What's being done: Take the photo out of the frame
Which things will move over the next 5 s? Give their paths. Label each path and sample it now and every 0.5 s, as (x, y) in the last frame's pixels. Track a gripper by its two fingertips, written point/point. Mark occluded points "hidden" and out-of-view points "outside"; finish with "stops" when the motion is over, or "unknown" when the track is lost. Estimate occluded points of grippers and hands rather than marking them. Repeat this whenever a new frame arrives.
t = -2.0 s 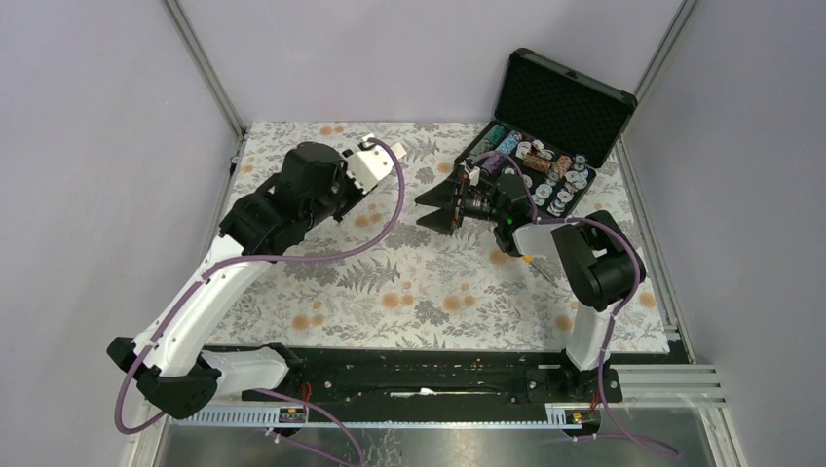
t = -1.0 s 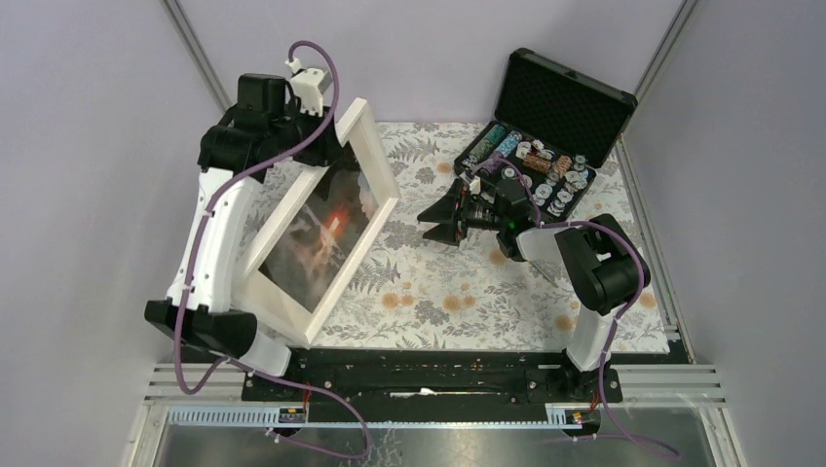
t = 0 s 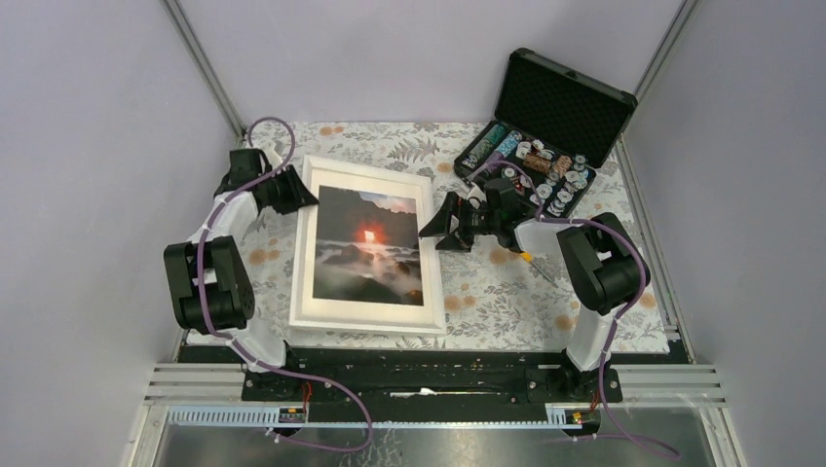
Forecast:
sunset photo with cream border: (369, 246) (372, 254) (372, 257) stops
robot's left gripper: (310, 203)/(317, 200) (313, 221)/(319, 218) (305, 226)/(318, 223) (296, 231)/(314, 227) (298, 249)/(317, 246) (305, 251)/(319, 250) (306, 252)/(314, 251) (307, 247)/(314, 246) stops
robot's right gripper: (420, 234)/(435, 245) (429, 242)/(450, 247) (428, 246)/(447, 249) (428, 245)/(447, 249) (426, 247)/(444, 246) (427, 244)/(441, 242) (431, 245)/(438, 243) (436, 248)/(443, 247) (420, 246)/(444, 239) (364, 238)/(379, 231) (335, 277)/(346, 277)

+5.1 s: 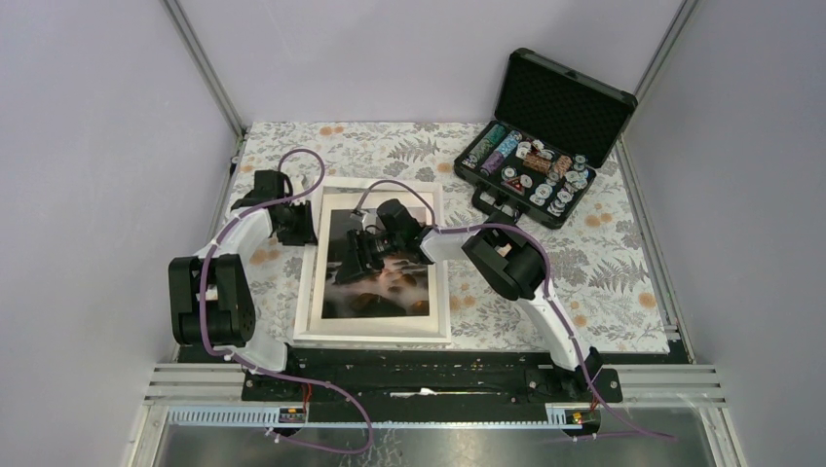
robot's left gripper: (309, 242)/(317, 242) (315, 228)/(322, 227) (317, 224)/(323, 223) (318, 225)/(324, 223) (311, 239)/(317, 238) (315, 235)/(315, 235) (311, 233)/(319, 231) (288, 237)/(311, 231) (306, 255)/(314, 253) (307, 247)/(311, 245) (309, 247)/(313, 245)
robot's right gripper: (336, 279)/(347, 280) (339, 275)/(353, 273) (429, 227)/(446, 226) (444, 252)/(461, 251) (440, 246)/(446, 245) (434, 234)/(440, 234) (431, 233)/(440, 233) (430, 234)/(440, 233) (431, 235)/(438, 234) (432, 239)/(439, 238) (431, 231)/(437, 231)

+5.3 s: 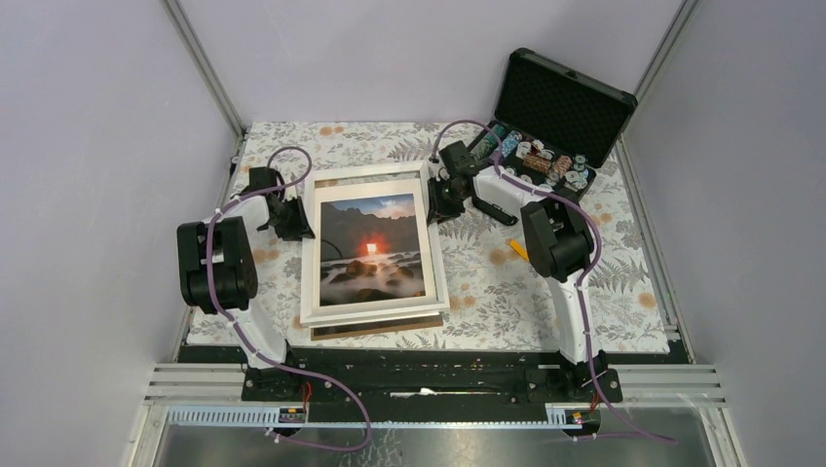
white picture frame: (372, 241) (371, 230) (370, 223) stops
robot's left gripper: (308, 237)/(313, 236) (309, 226)/(313, 225) (309, 219)/(313, 218) (278, 211)/(302, 204) (275, 234)/(296, 254) (298, 299)/(303, 320) (306, 315)/(307, 334) (311, 314)/(310, 333) (312, 313)/(311, 333) (333, 316)/(332, 336) (367, 319)/(367, 336)
robot's right gripper: (429, 223)/(435, 222) (427, 211)/(433, 211) (423, 206)/(434, 205) (413, 202)/(439, 199) (417, 211)/(438, 200) (416, 270)/(429, 261) (415, 272)/(427, 263) (417, 276)/(428, 267) (417, 277)/(428, 267) (419, 277)/(430, 267) (427, 263)/(440, 255)

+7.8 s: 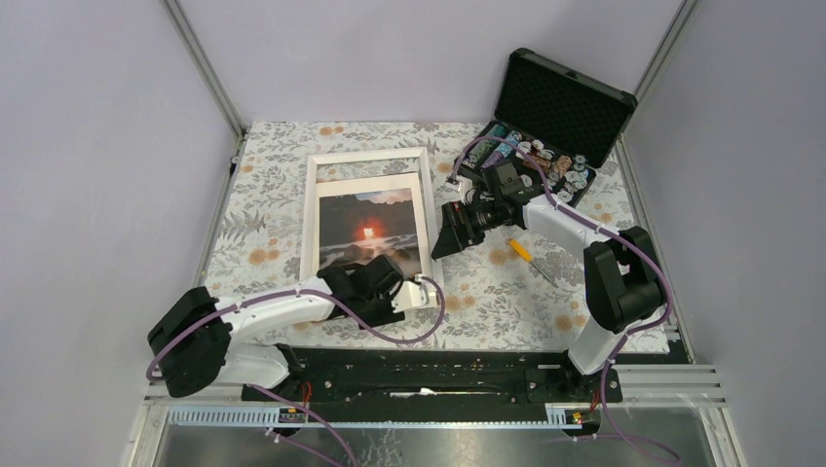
white picture frame: (370, 222) (370, 222) (370, 222) (371, 214) (372, 208) (372, 208) (372, 208) (373, 204) (376, 197) stops
robot's left gripper: (371, 295)/(375, 317) (360, 274)/(371, 306) (365, 265)/(377, 294) (359, 252)/(375, 278) (346, 258)/(359, 288) (306, 294)/(314, 321) (310, 291)/(316, 314) (310, 289)/(317, 305) (314, 279)/(320, 287) (317, 278)/(326, 297) (324, 290)/(327, 307)
robot's right gripper: (433, 256)/(447, 250) (437, 260)/(455, 253) (439, 263)/(457, 256) (439, 262)/(457, 254) (435, 266)/(451, 256) (419, 293)/(431, 278) (418, 290)/(430, 276) (418, 289)/(430, 275) (416, 287)/(428, 273) (410, 290)/(420, 276) (407, 294)/(415, 283)

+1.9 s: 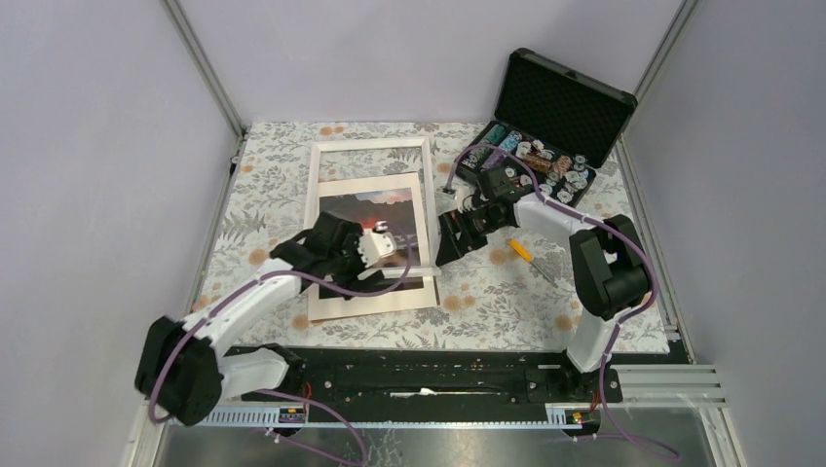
sunset photo with cream border: (370, 244) (370, 244) (371, 243) (372, 238) (374, 230) stops
robot's left gripper: (350, 256)/(364, 286) (306, 292)/(314, 319) (310, 292)/(316, 316) (310, 291)/(317, 308) (314, 279)/(320, 288) (317, 274)/(327, 292) (321, 292)/(325, 309) (338, 281)/(342, 299) (351, 275)/(356, 290) (307, 263)/(319, 276) (290, 275)/(302, 278)
robot's right gripper: (437, 264)/(453, 255) (420, 292)/(432, 277) (418, 291)/(430, 276) (418, 290)/(429, 275) (416, 288)/(428, 273) (411, 289)/(422, 274) (407, 294)/(415, 283) (409, 290)/(417, 281) (416, 279)/(424, 271) (412, 280)/(419, 272) (396, 283)/(403, 271)

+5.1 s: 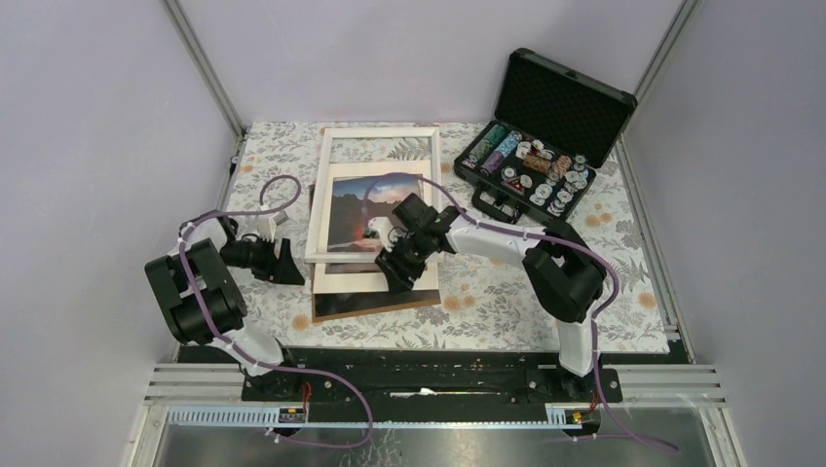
brown backing board: (372, 245) (372, 245) (369, 239) (366, 234) (365, 230) stops
robot's left gripper: (292, 277)/(305, 281) (296, 273)/(307, 273) (291, 271)/(302, 269) (294, 271)/(302, 268) (294, 272)/(301, 269) (296, 273)/(299, 273) (296, 272)/(299, 271) (297, 272)/(300, 271) (298, 271)/(300, 271) (296, 270)/(299, 269) (267, 260)/(276, 261)
robot's right gripper: (391, 295)/(397, 282) (378, 332)/(379, 321) (349, 317)/(352, 309) (344, 310)/(347, 302) (340, 304)/(343, 297) (340, 308)/(345, 296) (336, 295)/(343, 275) (322, 296)/(332, 273) (315, 291)/(323, 273) (318, 279)/(318, 278) (316, 274)/(316, 274)

